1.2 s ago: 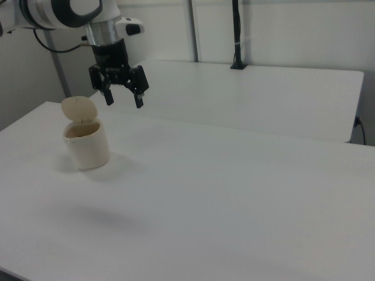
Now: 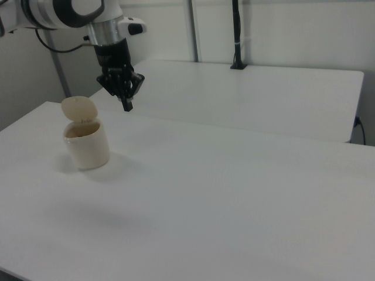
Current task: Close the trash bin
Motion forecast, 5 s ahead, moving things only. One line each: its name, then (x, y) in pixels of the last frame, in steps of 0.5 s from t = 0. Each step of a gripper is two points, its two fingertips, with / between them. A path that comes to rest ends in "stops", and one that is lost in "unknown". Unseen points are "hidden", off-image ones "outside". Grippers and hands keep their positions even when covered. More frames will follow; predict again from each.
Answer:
cream trash bin lid: (80, 109) (80, 109) (80, 109) (80, 109) (80, 110) (81, 117) (82, 124) (82, 128) stops
gripper: (131, 110)/(130, 110) (125, 98)/(124, 98) (99, 84)/(99, 84) (84, 84)/(83, 84) (82, 92)/(82, 93) (83, 108)/(83, 108) (86, 126)/(86, 126) (87, 131)/(87, 131) (93, 116)/(92, 116) (125, 111)/(125, 111) (138, 108)/(131, 108)

